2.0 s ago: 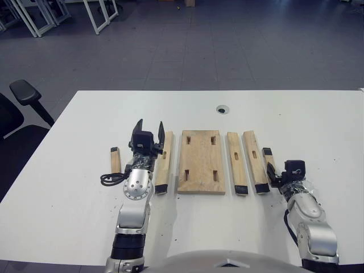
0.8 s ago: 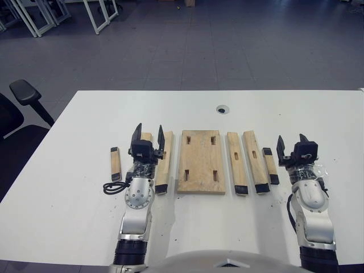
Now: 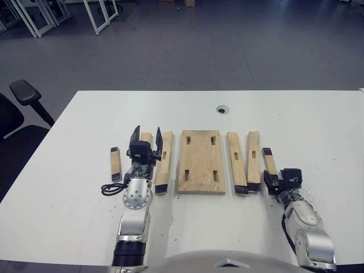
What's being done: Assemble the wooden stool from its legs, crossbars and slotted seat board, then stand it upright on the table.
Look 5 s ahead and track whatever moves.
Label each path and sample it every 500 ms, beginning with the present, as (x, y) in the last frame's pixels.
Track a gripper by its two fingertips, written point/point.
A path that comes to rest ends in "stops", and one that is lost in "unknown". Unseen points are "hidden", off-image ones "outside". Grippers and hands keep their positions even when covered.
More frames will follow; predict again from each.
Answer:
short wooden crossbar with black ends: (270, 165) (276, 164) (246, 103) (212, 114) (208, 126) (200, 130) (140, 135) (127, 141) (129, 143) stops
left gripper: (139, 126)/(159, 127) (139, 124)/(159, 126) (201, 102)/(198, 112) (220, 105)/(214, 113) (209, 114)/(206, 119) (200, 117)/(197, 123) (138, 124)/(140, 130) (125, 130)/(128, 136) (127, 133)/(130, 139) (122, 110)/(121, 114) (112, 70)/(106, 72)
right gripper: (265, 170)/(283, 169) (273, 170)/(284, 170) (248, 117)/(258, 110) (218, 129)/(227, 119) (215, 140)/(223, 130) (211, 152)/(221, 136) (221, 156)/(233, 140) stops

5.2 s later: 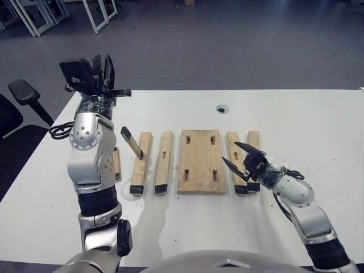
short wooden crossbar with black ends: (132, 143) (133, 142) (133, 142) (134, 142) (134, 132) (135, 107) (148, 89) (202, 97) (207, 102) (212, 106) (234, 91)
slotted wooden stool leg: (141, 163) (143, 162) (143, 161) (143, 161) (146, 150) (155, 123) (177, 104) (234, 115) (239, 122) (241, 129) (255, 112)
left gripper: (108, 55)/(100, 55) (129, 96)/(123, 97) (129, 123)/(133, 124) (129, 150)/(142, 150) (137, 159)/(149, 160) (155, 140)/(153, 142) (180, 130)/(167, 131) (221, 149)/(210, 147) (222, 158)/(211, 154) (197, 119)/(191, 124) (185, 150)/(190, 164)
right gripper: (222, 157)/(234, 142) (221, 156)/(233, 142) (221, 158)/(233, 143) (221, 159)/(233, 145) (223, 155)/(235, 142) (227, 143)/(241, 133) (231, 130)/(242, 126) (231, 122)/(227, 129) (223, 133)/(218, 134) (226, 137)/(224, 137) (239, 118)/(240, 120)

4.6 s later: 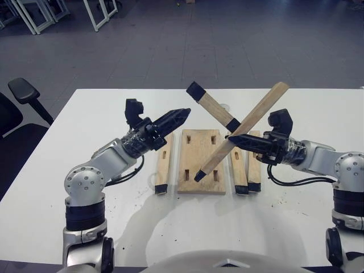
short wooden crossbar with black ends: (214, 107) (239, 86) (220, 102) (201, 114) (194, 117) (204, 113) (209, 115) (212, 117) (215, 118) stops
slotted wooden stool leg: (242, 131) (259, 107) (241, 116) (225, 122) (218, 122) (227, 119) (232, 122) (236, 124) (240, 124) stops
slotted wooden stool leg: (164, 162) (164, 162) (158, 160) (152, 159) stops
wooden seat board with four slots: (201, 162) (201, 162) (192, 165) (184, 167) (185, 163) (190, 164) (193, 166) (195, 167) (200, 169) stops
left gripper: (191, 109)/(185, 116) (183, 160)/(191, 176) (169, 158)/(175, 174) (159, 158)/(165, 170) (163, 158)/(167, 167) (167, 159)/(172, 168) (168, 159)/(174, 168) (170, 159)/(175, 168) (173, 158)/(180, 169) (166, 151)/(174, 163) (158, 160)/(166, 171)
right gripper: (227, 138)/(225, 137) (242, 113)/(243, 116) (226, 125)/(230, 122) (212, 134)/(217, 126) (206, 136)/(214, 126) (216, 133)/(221, 123) (249, 138)/(258, 127) (227, 98)/(241, 85) (254, 39)/(271, 35) (262, 102)/(280, 101) (246, 179)/(263, 171)

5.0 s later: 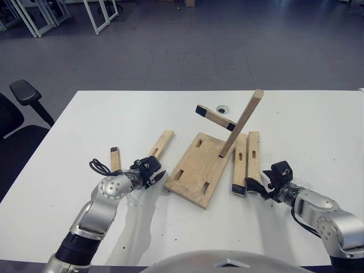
slotted wooden stool leg: (242, 123) (240, 121) (238, 117) (237, 111) stops
slotted wooden stool leg: (240, 164) (240, 164) (241, 164) (249, 162) stops
slotted wooden stool leg: (254, 162) (260, 158) (270, 141) (295, 63) (238, 60) (203, 92) (199, 105) (198, 112) (189, 118) (180, 124) (181, 124)
wooden seat board with four slots: (201, 169) (203, 171) (209, 171) (222, 169) stops
left gripper: (158, 160)/(166, 171) (166, 165)/(174, 177) (177, 169)/(185, 182) (190, 170)/(199, 183) (205, 117)/(202, 125) (220, 94)/(213, 104) (220, 102)/(214, 109) (214, 113)/(209, 116) (205, 122)/(200, 120) (195, 131)/(191, 123) (195, 134)/(191, 125)
right gripper: (246, 179)/(263, 171) (255, 175)/(271, 168) (267, 158)/(283, 153) (287, 84)/(304, 87) (245, 95)/(259, 93) (224, 130)/(233, 123) (223, 144)/(231, 135) (226, 153)/(232, 143) (228, 167)/(233, 155) (230, 181)/(235, 166) (230, 181)/(235, 166)

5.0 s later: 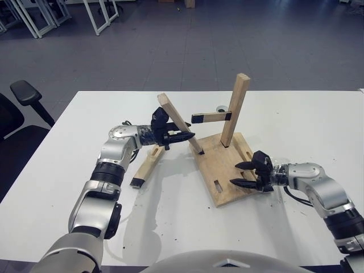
short wooden crossbar with black ends: (212, 117) (212, 118) (212, 120) (214, 120) (217, 120) (220, 119) stops
slotted wooden stool leg: (235, 111) (235, 110) (235, 111) (238, 110) (242, 110) stops
slotted wooden stool leg: (181, 124) (185, 122) (187, 121) (190, 120) (195, 119) (199, 118) (200, 118) (199, 118) stops
left gripper: (195, 134)/(191, 125) (199, 133)/(194, 123) (200, 132)/(196, 123) (203, 131)/(199, 123) (207, 131)/(202, 122) (210, 130)/(205, 121) (211, 130)/(205, 121) (206, 134)/(200, 124) (199, 139)/(192, 128) (158, 144)/(165, 143) (120, 161)/(134, 163)
right gripper: (230, 181)/(235, 166) (224, 123)/(235, 105) (198, 113)/(204, 97) (197, 110)/(202, 94) (201, 109)/(208, 93) (206, 108)/(214, 92) (207, 96)/(217, 78) (215, 81)/(228, 62) (228, 64)/(245, 47) (273, 66)/(297, 54) (296, 81)/(320, 74)

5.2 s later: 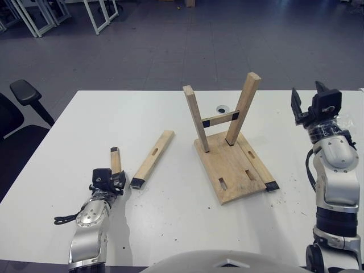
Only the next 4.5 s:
short wooden crossbar with black ends: (115, 164) (111, 124) (170, 85) (217, 82) (233, 98) (253, 113) (273, 127) (271, 139) (284, 141) (295, 137)
slotted wooden stool leg: (255, 162) (255, 162) (255, 162) (255, 162) (255, 162) (255, 162) (255, 162) (254, 160) (275, 160) (286, 159)
left gripper: (111, 172)/(123, 171) (105, 134)/(117, 134) (155, 98)/(167, 104) (197, 91)/(206, 102) (197, 100)/(206, 113) (190, 107)/(200, 121) (182, 113)/(194, 130) (181, 115)/(193, 132) stops
right gripper: (293, 88)/(316, 81) (265, 80)/(288, 76) (238, 75)/(249, 80) (224, 68)/(229, 78) (235, 76)/(239, 86) (256, 95)/(259, 103) (276, 114)/(279, 121) (273, 128)/(276, 134) (282, 130)/(285, 135) (296, 117)/(299, 124)

